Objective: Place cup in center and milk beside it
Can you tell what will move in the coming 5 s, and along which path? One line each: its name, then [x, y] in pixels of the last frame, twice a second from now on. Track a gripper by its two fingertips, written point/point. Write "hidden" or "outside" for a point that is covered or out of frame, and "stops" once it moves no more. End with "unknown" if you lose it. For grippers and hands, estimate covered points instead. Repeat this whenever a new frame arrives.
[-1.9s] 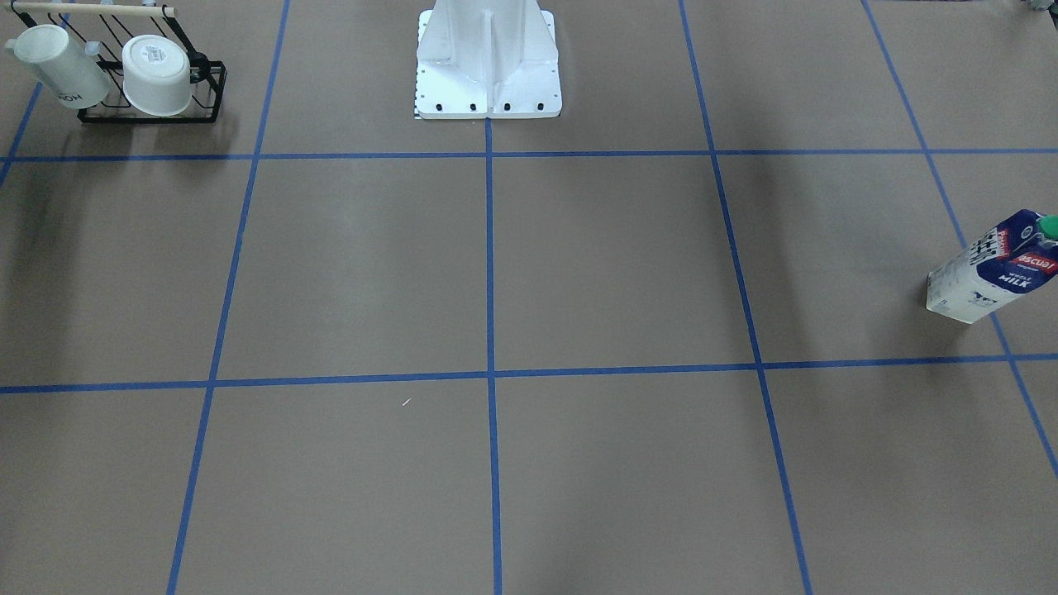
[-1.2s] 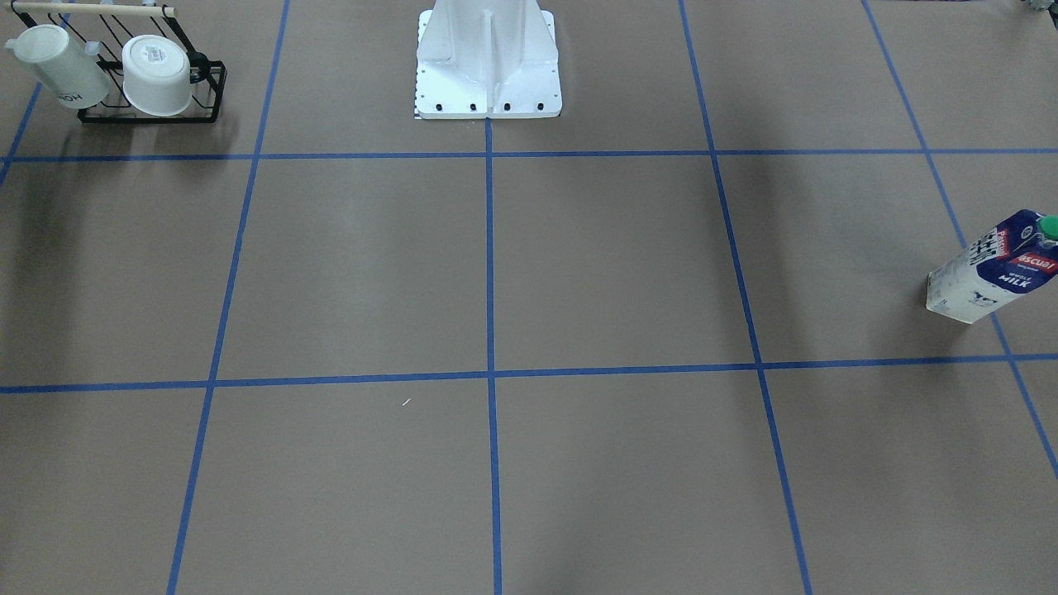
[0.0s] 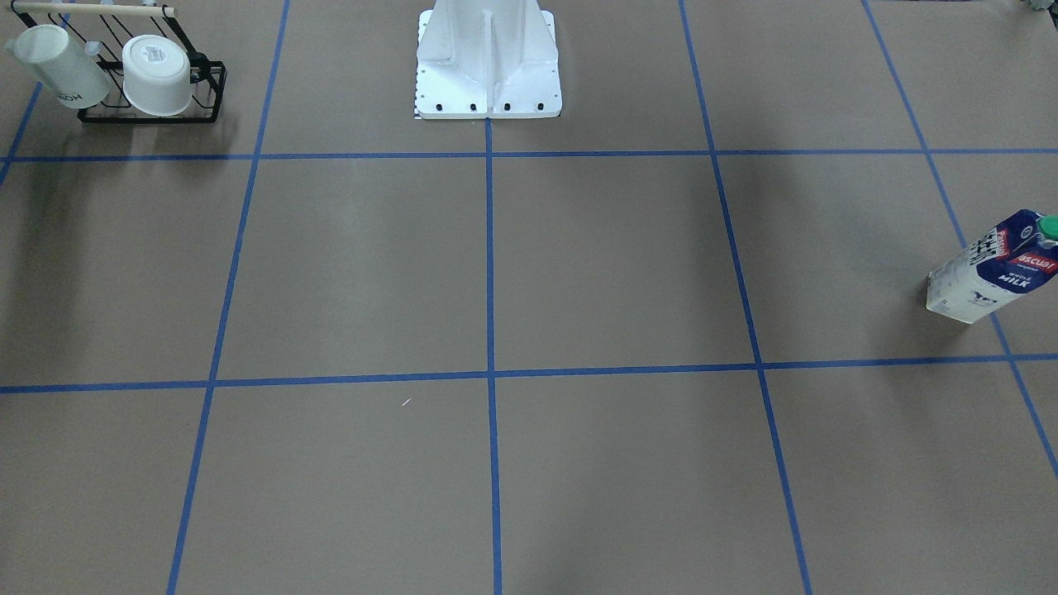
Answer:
white mug: hidden hidden hidden hidden hidden hidden [221, 346] [423, 299] [473, 284] stops
robot's right gripper: outside outside outside outside outside [39, 328]/[36, 330] [300, 311]/[297, 312] [459, 275]/[456, 276] [501, 271]/[499, 271] [505, 273]/[502, 274] [525, 275]/[495, 281]

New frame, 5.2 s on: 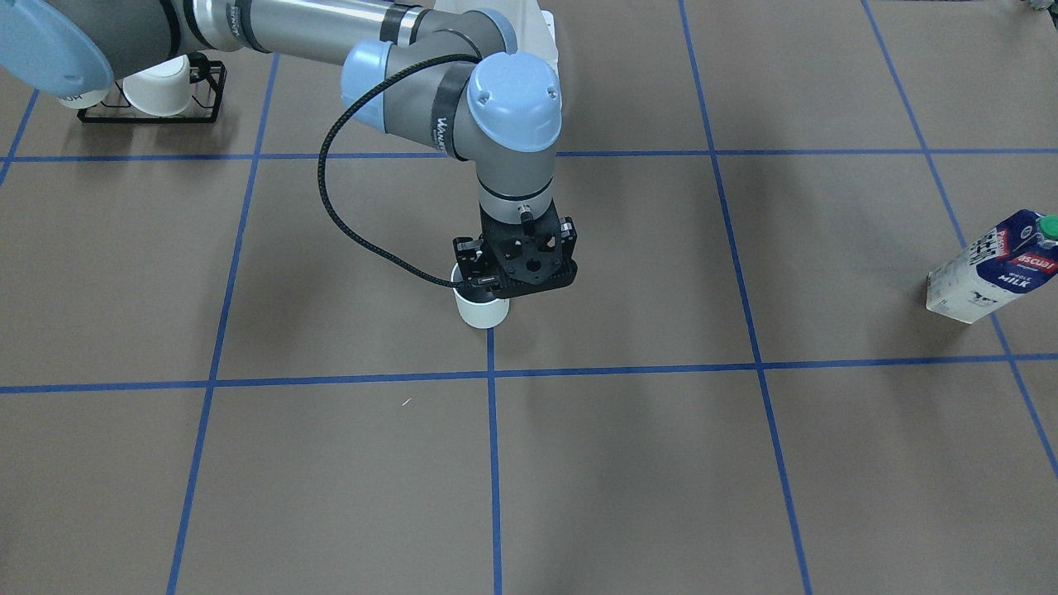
robot's left gripper: outside outside outside outside outside outside outside/[1051, 238] outside/[1041, 241] outside/[998, 237] [1040, 264]/[1000, 239] [1019, 252]/[1010, 247]
robot's right gripper: [537, 277]/[491, 286] [416, 331]/[339, 350] [63, 352]/outside outside outside stops

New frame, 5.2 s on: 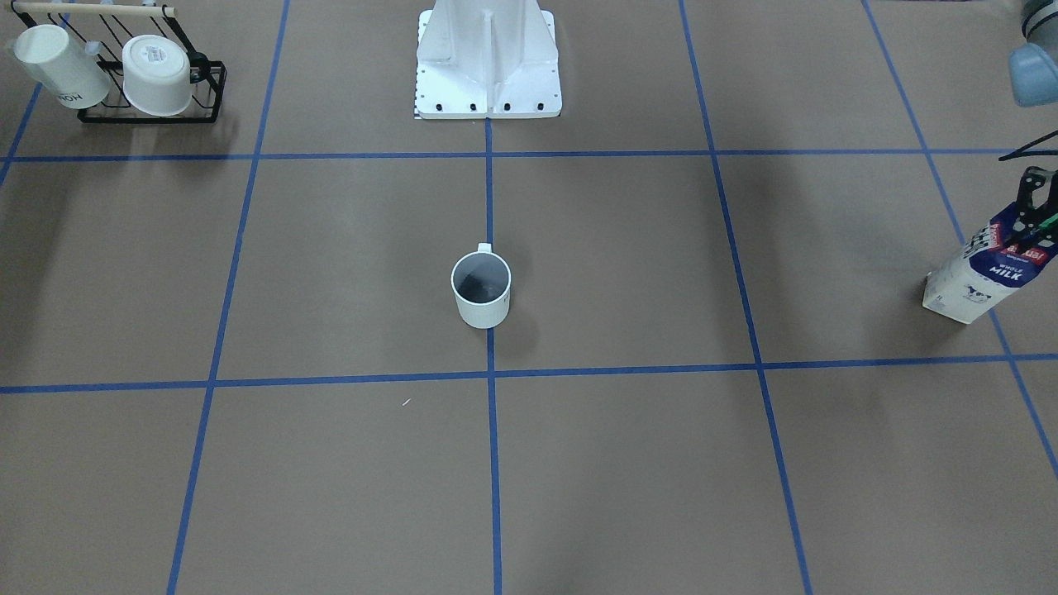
blue and white milk carton: [990, 264] [978, 243] [956, 224] [816, 231] [703, 241] [624, 254] [546, 267] stops
robot's left gripper: [1015, 252]/[1007, 247] [1017, 239]/[1009, 234] [1002, 214]/[992, 210] [870, 226]/[860, 222] [690, 230]/[680, 228] [576, 246]/[567, 244] [541, 266]/[532, 264] [537, 271]/[526, 268] [578, 267]/[510, 248] [789, 311]/[711, 287] outside/[1002, 290]

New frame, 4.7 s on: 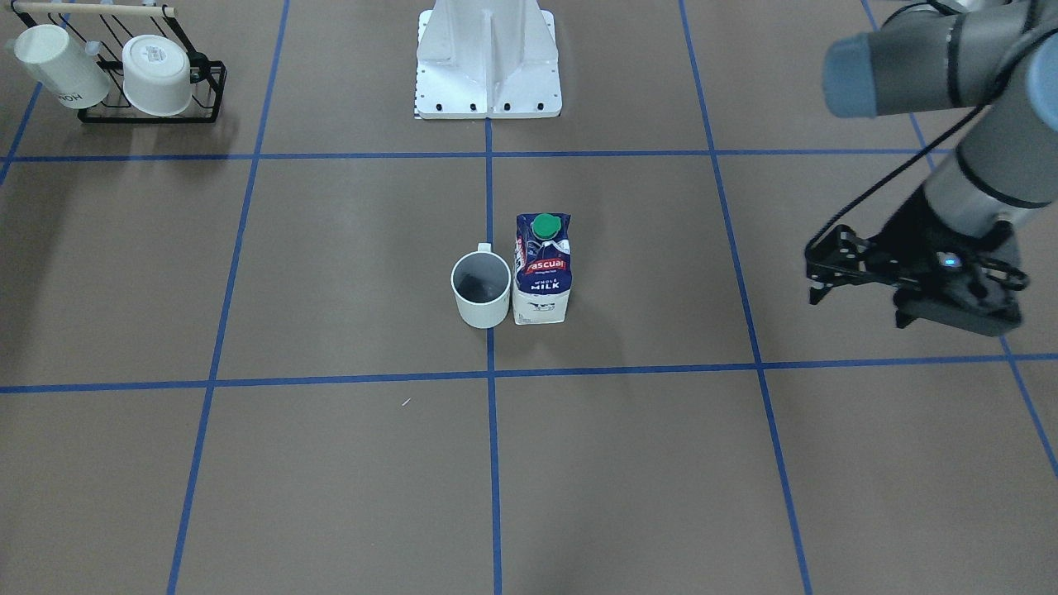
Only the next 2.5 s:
robot's left gripper: [887, 321]/[807, 298] outside/[1056, 276] outside outside stops

